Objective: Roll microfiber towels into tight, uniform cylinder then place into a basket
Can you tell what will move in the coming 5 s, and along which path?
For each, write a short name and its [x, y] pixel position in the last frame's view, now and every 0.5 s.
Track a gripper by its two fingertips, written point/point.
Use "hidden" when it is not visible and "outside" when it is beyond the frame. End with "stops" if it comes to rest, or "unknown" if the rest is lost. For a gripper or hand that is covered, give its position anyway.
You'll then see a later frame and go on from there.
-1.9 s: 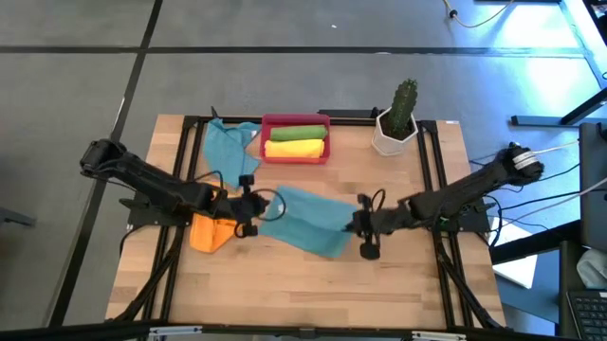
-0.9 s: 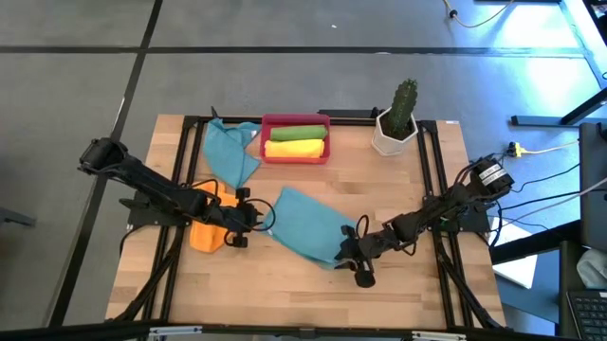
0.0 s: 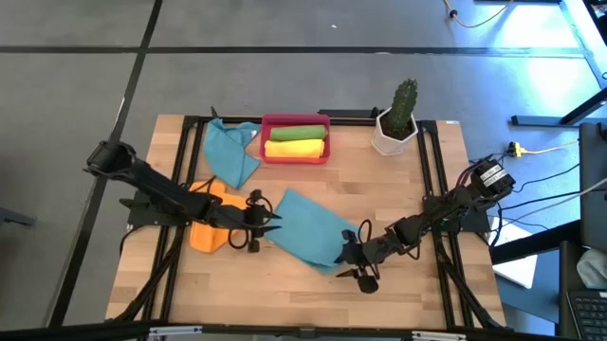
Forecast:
robot's left gripper: [282, 219]/[282, 227] [293, 221]/[293, 228] [292, 218]/[293, 224] [291, 213]/[292, 219] [289, 214]/[290, 220] [287, 213]/[288, 219] [283, 211]/[285, 217] [292, 219]/[293, 226] [283, 221]/[284, 227] [279, 214]/[281, 220] [288, 200]/[290, 205]
robot's right gripper: [337, 277]/[333, 266] [337, 277]/[333, 265] [338, 287]/[330, 268] [327, 295]/[322, 279] [317, 288]/[317, 288] [325, 269]/[325, 268] [341, 282]/[341, 281] [338, 276]/[338, 276] [347, 229]/[347, 229] [356, 237]/[356, 237] [355, 263]/[355, 263]

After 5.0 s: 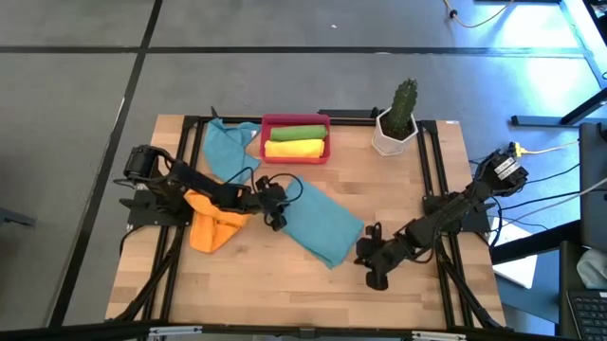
robot's left gripper: [288, 200]/[290, 205] [291, 218]/[292, 224] [278, 213]/[280, 218] [286, 199]/[288, 205] [297, 230]/[296, 236] [290, 258]/[288, 265] [289, 263]/[286, 271] [289, 264]/[280, 274] [296, 265]/[288, 273] [296, 264]/[289, 272] [300, 263]/[294, 269]
robot's right gripper: [355, 263]/[355, 263] [359, 228]/[359, 228] [358, 227]/[358, 227] [340, 267]/[340, 267] [336, 273]/[335, 272] [336, 277]/[334, 270] stops

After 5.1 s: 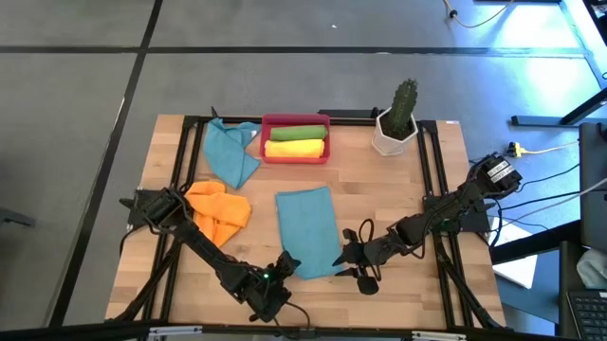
teal folded microfiber towel: [309, 233] [309, 233] [309, 233] [309, 233] [309, 233] [309, 233] [309, 233] [309, 233] [311, 235] [321, 244] [323, 246]
robot's left gripper: [300, 262]/[294, 269] [303, 263]/[297, 270] [300, 266]/[293, 273] [296, 268]/[293, 270] [295, 268]/[295, 268] [293, 266]/[293, 266] [295, 263]/[295, 263] [295, 263]/[295, 263] [294, 263]/[294, 263] [289, 275]/[289, 275] [292, 275]/[292, 275]
robot's right gripper: [336, 276]/[333, 267] [336, 276]/[333, 267] [336, 276]/[333, 267] [340, 275]/[336, 266] [350, 272]/[345, 263] [349, 273]/[341, 261] [343, 272]/[337, 262] [342, 270]/[336, 262] [341, 267]/[340, 267] [341, 294]/[340, 294] [341, 287]/[341, 287]

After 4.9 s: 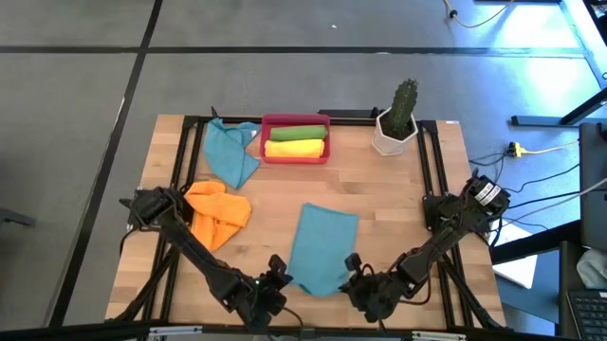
teal folded microfiber towel: [322, 248] [324, 239] [325, 234] [326, 230] [326, 227] stops
robot's left gripper: [292, 278]/[292, 278] [291, 255]/[291, 255] [301, 229]/[301, 229] [308, 215]/[308, 215] [309, 209]/[309, 209] [309, 203]/[309, 206] [312, 198]/[313, 206] [318, 227]/[318, 234] [317, 227]/[317, 234] [318, 224]/[319, 232] [319, 221]/[319, 229]
robot's right gripper: [340, 289]/[340, 289] [348, 265]/[348, 265] [348, 240]/[348, 240] [352, 228]/[352, 228] [356, 220]/[357, 219] [354, 218]/[359, 210] [353, 219]/[358, 209] [351, 217]/[351, 216] [354, 205]/[355, 204] [349, 219]/[349, 219] [357, 211]/[357, 211]

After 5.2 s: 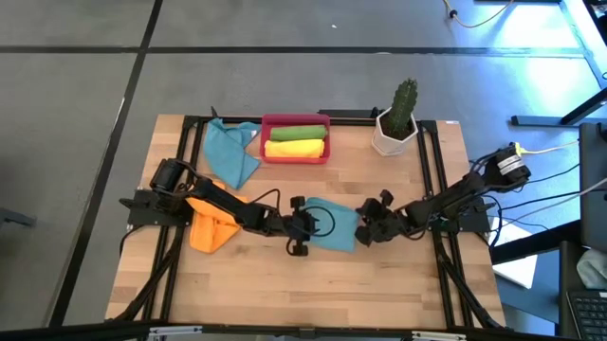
robot's left gripper: [319, 221]/[319, 229] [322, 224]/[322, 231] [324, 225]/[324, 233] [324, 230]/[324, 237] [324, 231]/[324, 239] [330, 242]/[329, 252] [312, 244]/[309, 257] [302, 238]/[298, 250] [304, 234]/[298, 244] [305, 229]/[299, 238] [303, 231]/[300, 236]
robot's right gripper: [356, 211]/[356, 210] [349, 226]/[349, 226] [348, 246]/[348, 246] [348, 249]/[348, 249] [347, 247]/[347, 246] [345, 256]/[345, 249] [352, 269]/[350, 261] [353, 272]/[350, 258] stops

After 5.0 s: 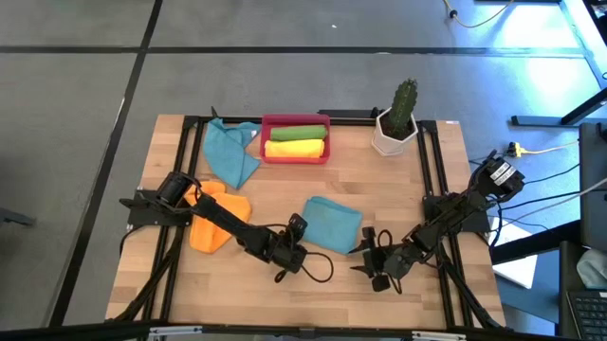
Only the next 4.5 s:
teal folded microfiber towel: [330, 224] [330, 224] [330, 224] [328, 225] [326, 240] [330, 250] [331, 243] [330, 245] [328, 260] [327, 260]
robot's left gripper: [303, 231]/[300, 236] [303, 233]/[301, 236] [303, 233]/[302, 236] [302, 238]/[302, 239] [299, 263]/[299, 263] [300, 270]/[300, 270] [304, 259]/[304, 259] [299, 270]/[299, 270] stops
robot's right gripper: [351, 268]/[348, 255] [349, 261]/[346, 248] [349, 251]/[347, 242] [352, 245]/[352, 244] [354, 263]/[354, 262] [356, 277]/[356, 277] [358, 264]/[358, 264] [356, 272]/[356, 272] stops

